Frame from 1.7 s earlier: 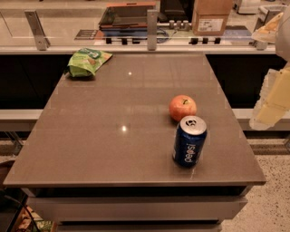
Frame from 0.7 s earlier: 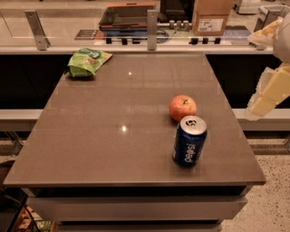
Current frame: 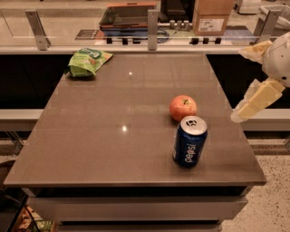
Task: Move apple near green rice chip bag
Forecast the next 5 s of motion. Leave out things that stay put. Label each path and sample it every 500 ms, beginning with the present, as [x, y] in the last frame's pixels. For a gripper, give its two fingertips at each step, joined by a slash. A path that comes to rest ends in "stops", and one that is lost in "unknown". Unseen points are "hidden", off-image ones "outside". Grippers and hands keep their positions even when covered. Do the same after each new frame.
robot gripper: [234, 119]/[239, 52] [222, 121]/[228, 61] [212, 125]/[217, 70] [204, 129]/[208, 77] [196, 130]/[199, 83] [187, 124]/[193, 82] [183, 124]/[189, 83] [179, 125]/[185, 87] [173, 121]/[180, 91] [171, 117]/[177, 94] [170, 116]/[176, 95]

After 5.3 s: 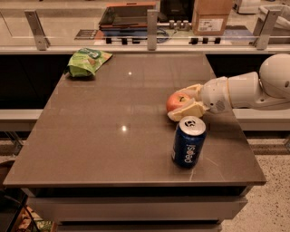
red apple: [179, 105] [181, 87] [176, 69] [166, 50] [156, 31] [142, 28] [128, 30] [123, 42] [121, 51] [118, 60] [117, 65]
robot gripper: [169, 115]/[175, 93] [170, 96]/[177, 77] [164, 77]/[172, 59] [154, 57]/[162, 41] [144, 37]/[153, 23] [129, 33]/[138, 19] [116, 35]/[125, 22] [111, 47]/[119, 34] [108, 56]/[112, 44] [105, 64]/[106, 52] [104, 68]/[104, 54]

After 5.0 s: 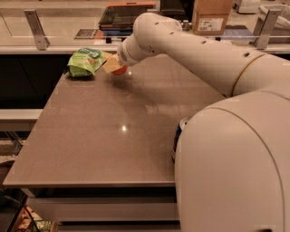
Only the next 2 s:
red apple: [117, 65] [115, 67] [113, 69] stops
robot gripper: [104, 68]/[104, 54] [101, 70]/[103, 54] [100, 72]/[102, 54] stops

